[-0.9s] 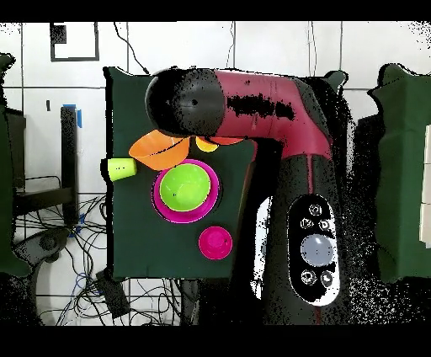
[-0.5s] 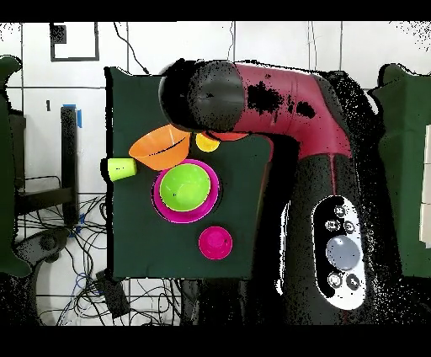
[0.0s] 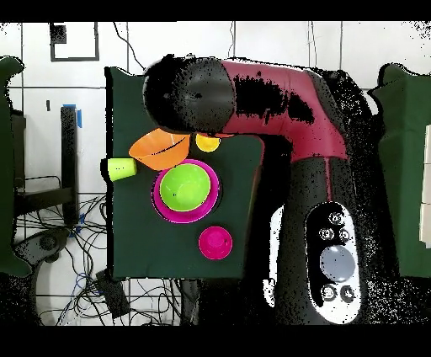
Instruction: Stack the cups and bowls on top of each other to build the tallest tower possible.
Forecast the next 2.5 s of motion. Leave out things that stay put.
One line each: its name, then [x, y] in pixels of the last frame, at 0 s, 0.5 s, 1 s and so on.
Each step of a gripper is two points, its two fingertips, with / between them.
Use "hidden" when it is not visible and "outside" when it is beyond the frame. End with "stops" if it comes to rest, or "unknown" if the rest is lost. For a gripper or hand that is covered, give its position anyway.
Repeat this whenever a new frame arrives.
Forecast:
red bowl: [221, 102] [208, 102] [202, 106] [201, 110] stops
gripper: [207, 76]/[207, 76] [186, 74]/[186, 74] [169, 85]/[169, 85] [167, 90]/[167, 90] stops

